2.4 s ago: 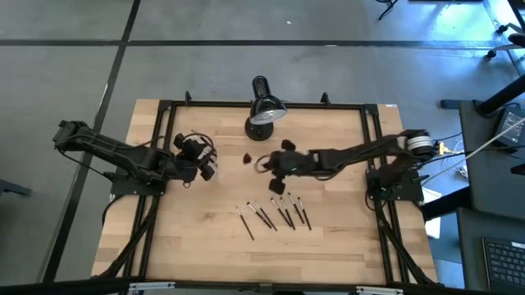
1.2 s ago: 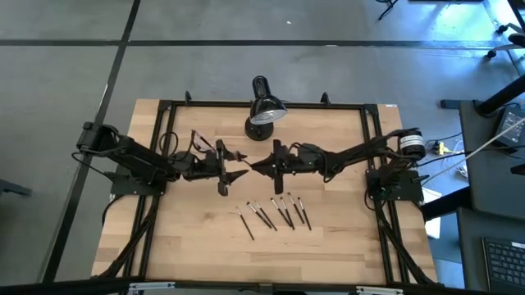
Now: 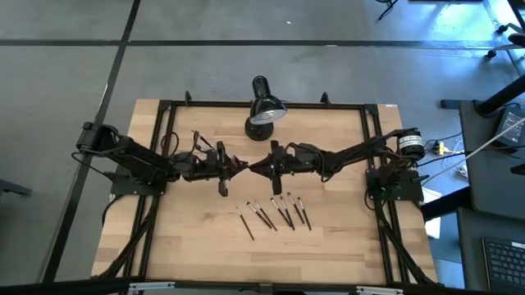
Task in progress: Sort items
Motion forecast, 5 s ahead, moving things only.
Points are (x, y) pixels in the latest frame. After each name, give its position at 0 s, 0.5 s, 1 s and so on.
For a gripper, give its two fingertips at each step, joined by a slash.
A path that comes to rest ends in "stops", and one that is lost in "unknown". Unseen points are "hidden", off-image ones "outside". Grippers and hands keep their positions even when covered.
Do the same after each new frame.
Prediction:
large fluffy makeup brush: (244, 166) (218, 146) (202, 147) (201, 152) (203, 153) (207, 156) (212, 162) (217, 167) stops
robot's left gripper: (248, 162)/(248, 164) (222, 141)/(223, 142) (204, 142)/(205, 143) (208, 148)/(209, 148) (206, 144)/(211, 148) (192, 137)/(200, 142) (193, 135)/(201, 140) (203, 139)/(209, 146) (211, 147)/(217, 154) (207, 146)/(213, 153) (200, 144)/(205, 151)
robot's right gripper: (250, 172)/(250, 169) (255, 165)/(258, 158) (255, 165)/(258, 158) (251, 167)/(254, 160) (252, 179)/(256, 172) (249, 200)/(250, 195) (251, 194)/(252, 191) (254, 194)/(255, 191) (286, 203)/(288, 200) (295, 207)/(297, 204) (308, 206)/(311, 201)

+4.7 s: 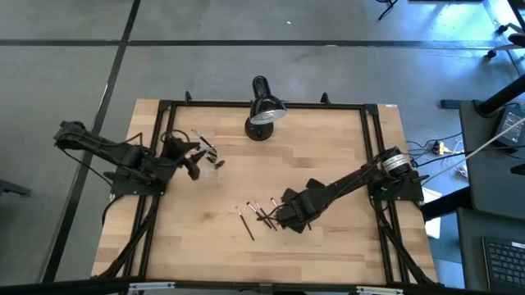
thin black makeup brush: (304, 214) (304, 214) (304, 214) (304, 214) (304, 214) (305, 214) (309, 212) (292, 209) (245, 185) (206, 173) (207, 171)
robot's right gripper: (302, 207)/(304, 203) (320, 203)/(322, 199) (314, 205)/(317, 204) (307, 202)/(309, 200) (307, 206)/(310, 202) (302, 208)/(306, 204) (307, 207)/(307, 206) (283, 195)/(283, 194) (240, 179)/(240, 177) (199, 171)/(200, 169) (200, 163)/(200, 161)

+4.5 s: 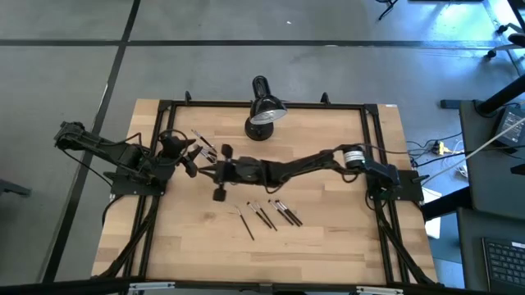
thin black makeup brush: (290, 212) (290, 212) (290, 212) (290, 212) (290, 212) (290, 212) (290, 212) (290, 212) (291, 212) (293, 211) (285, 203)
robot's right gripper: (199, 171)/(200, 169) (200, 163)/(200, 161) (205, 168)/(206, 165) (217, 179)/(219, 170) (257, 191)/(260, 184) (282, 194)/(285, 186) (290, 204)/(293, 200) (284, 207)/(286, 203) (284, 209)/(287, 205) (288, 209)/(289, 207) (288, 207)/(289, 206)

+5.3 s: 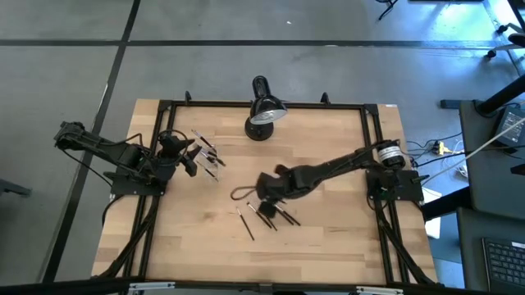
thin black makeup brush: (272, 195) (232, 172) (212, 157) (207, 160) (207, 163) (207, 167) stops
thin black makeup brush: (287, 213) (287, 213) (287, 213) (287, 213) (287, 213) (287, 213) (288, 213) (290, 213) (292, 212) (299, 205) (306, 198)
thin black makeup brush: (281, 213) (281, 213) (281, 213) (281, 213) (281, 213) (281, 213) (281, 213) (281, 213) (282, 213) (257, 196) (232, 179)
robot's left gripper: (195, 140)/(201, 147) (193, 133)/(200, 139) (188, 126)/(196, 133) (186, 128)/(194, 135) (187, 129)/(195, 136) (187, 129)/(195, 136) stops
robot's right gripper: (266, 195)/(266, 194) (221, 171)/(221, 170) (207, 156)/(207, 155) (199, 160)/(200, 158) (202, 165)/(204, 161) (209, 172)/(211, 166) (253, 211)/(255, 205) (271, 210)/(273, 205) (278, 213)/(280, 209) (276, 208)/(276, 207) (236, 191)/(236, 190)

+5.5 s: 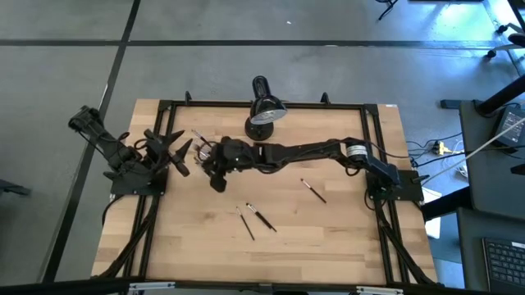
thin black makeup brush: (313, 191) (313, 191) (313, 192) (313, 191) (313, 191) (312, 191) (311, 190) (307, 192) (295, 198) (286, 212) (286, 224)
robot's right gripper: (202, 166)/(203, 165) (202, 163)/(203, 161) (205, 166)/(206, 163) (210, 177)/(212, 172) (289, 189)/(291, 185) (301, 189)/(303, 186) (305, 191)/(307, 188) (302, 189)/(303, 189) (288, 194)/(288, 194) (265, 185)/(265, 185) (261, 188)/(262, 187)

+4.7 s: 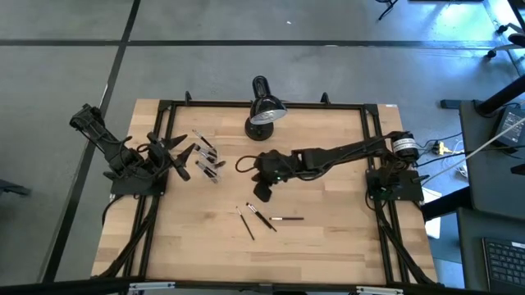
thin black makeup brush: (286, 219) (286, 228) (283, 233) (287, 230) (301, 229) (315, 228) (324, 229) (326, 227) (301, 212) (276, 197) (261, 188)
robot's left gripper: (188, 135)/(195, 143) (188, 135)/(195, 143) (187, 135)/(195, 143) (188, 135)/(195, 143) (188, 135)/(195, 143) (189, 137)/(196, 145) (185, 130)/(193, 137) (185, 125)/(193, 132) (190, 128)/(197, 135) (191, 129)/(199, 137) (184, 123)/(191, 131)
robot's right gripper: (252, 180)/(252, 180) (270, 204)/(271, 202) (277, 230)/(279, 226) (278, 233)/(279, 229) (281, 231)/(283, 227) (316, 224)/(320, 218) (324, 223)/(332, 215) (329, 228)/(335, 225) (332, 222)/(333, 221) (281, 205)/(282, 204) (222, 173)/(222, 172)

